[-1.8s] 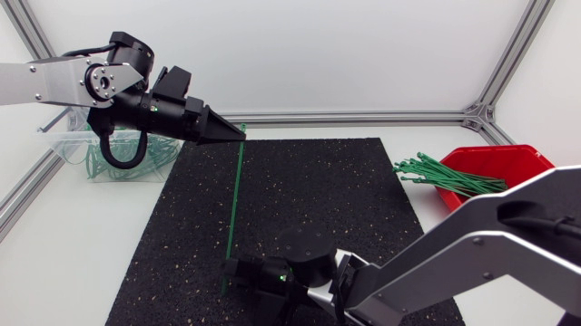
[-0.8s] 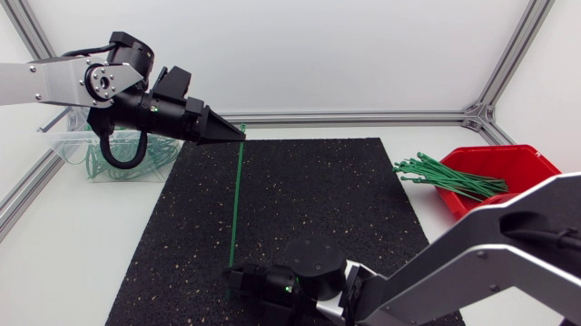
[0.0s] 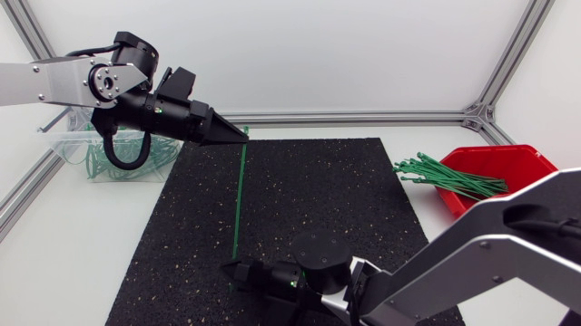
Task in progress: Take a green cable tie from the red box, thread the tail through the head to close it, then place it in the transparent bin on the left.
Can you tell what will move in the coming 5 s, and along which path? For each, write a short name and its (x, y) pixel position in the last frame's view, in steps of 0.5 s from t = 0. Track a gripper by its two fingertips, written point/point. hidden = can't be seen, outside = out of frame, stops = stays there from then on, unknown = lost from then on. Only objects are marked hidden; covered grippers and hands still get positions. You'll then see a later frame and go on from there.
green cable tie: (239, 209) (241, 212) (244, 212) (248, 213) (248, 213) (249, 213) (248, 214) (247, 215) (246, 214) (249, 208) (257, 206)
robot's left gripper: (249, 142)/(249, 142) (251, 144)/(251, 144) (254, 142)/(254, 142) (265, 147)/(265, 147) (265, 144)/(265, 144) (265, 144)/(265, 144) (266, 145)/(266, 145) (266, 145)/(266, 145) (266, 145)/(266, 145) (263, 144)/(263, 144) (257, 147)/(257, 147)
robot's right gripper: (242, 271)/(222, 266) (253, 265)/(232, 260) (258, 275)/(234, 274) (256, 272)/(232, 271) (245, 272)/(221, 271) (239, 275)/(217, 274) (236, 276)/(220, 275) (231, 276)/(223, 276) (226, 276)/(225, 276) (222, 264)/(222, 264) (236, 254)/(236, 254)

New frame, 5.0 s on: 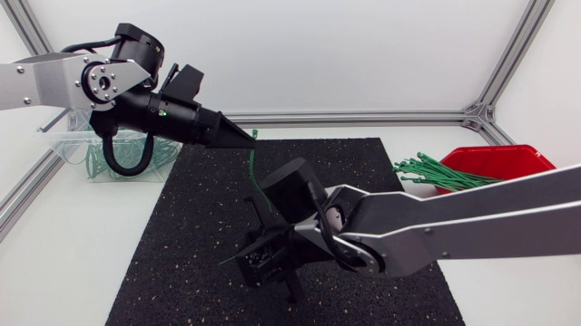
green cable tie: (257, 206) (281, 212) (287, 199) (285, 189) (278, 175) (271, 155) (266, 132) (255, 111) stops
robot's left gripper: (257, 147)/(257, 147) (274, 150)/(274, 150) (272, 136)/(272, 136) (270, 125)/(270, 125) (253, 113)/(253, 113) (255, 112)/(255, 112) (256, 102)/(256, 102) (242, 84)/(242, 84) (238, 81)/(238, 81) stops
robot's right gripper: (236, 254)/(236, 254) (271, 276)/(271, 276) (284, 260)/(284, 260) (278, 217)/(278, 217) (243, 173)/(243, 173) (210, 112)/(210, 112) (217, 57)/(217, 57) (212, 44)/(212, 44) (211, 43)/(211, 43) (210, 35)/(210, 35) (212, 31)/(212, 31)

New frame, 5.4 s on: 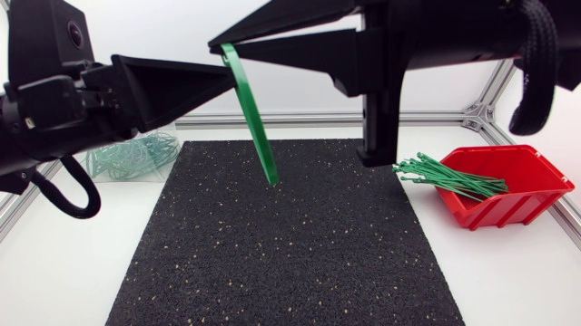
green cable tie: (251, 112) (247, 112) (246, 115) (246, 113) (242, 116) (235, 120) (225, 124) (237, 159) (244, 183) (248, 202) (250, 216)
robot's left gripper: (242, 79)/(242, 79) (241, 78)/(241, 78) (239, 76)/(239, 76) (240, 82)/(240, 82) (239, 86)/(239, 86) (235, 91)/(235, 91) (219, 92)/(219, 92) (244, 134)/(244, 134) (248, 180)/(248, 180) (255, 188)/(255, 188) (256, 194)/(256, 194)
robot's right gripper: (203, 46)/(203, 46) (202, 46)/(202, 46) (203, 50)/(203, 50) (206, 46)/(206, 46) (206, 66)/(206, 66) (207, 64)/(207, 64) (222, 44)/(229, 78) (234, 86)/(245, 110) (255, 138)/(265, 151) (241, 154)/(250, 163) (238, 170)/(241, 172)

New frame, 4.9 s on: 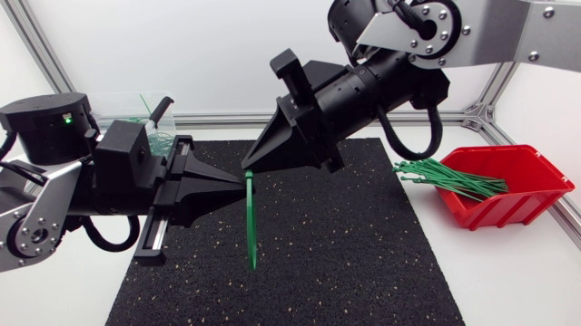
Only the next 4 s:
green cable tie: (251, 217) (248, 212) (246, 207) (171, 135) (117, 92) (122, 111) (126, 123) stops
robot's left gripper: (256, 193)/(256, 193) (257, 202)/(257, 202) (254, 210)/(254, 210) (173, 115)/(173, 115) (80, 54)/(80, 54) (86, 96)/(118, 104) (52, 80)/(102, 92) (34, 109)/(97, 124) (33, 163)/(95, 168)
robot's right gripper: (237, 168)/(242, 172) (242, 170)/(242, 170) (242, 168)/(243, 169) (266, 147)/(303, 172) (304, 158)/(347, 169) (317, 160)/(361, 170) (389, 151)/(433, 158) (470, 172)/(525, 173) (476, 186)/(535, 185)

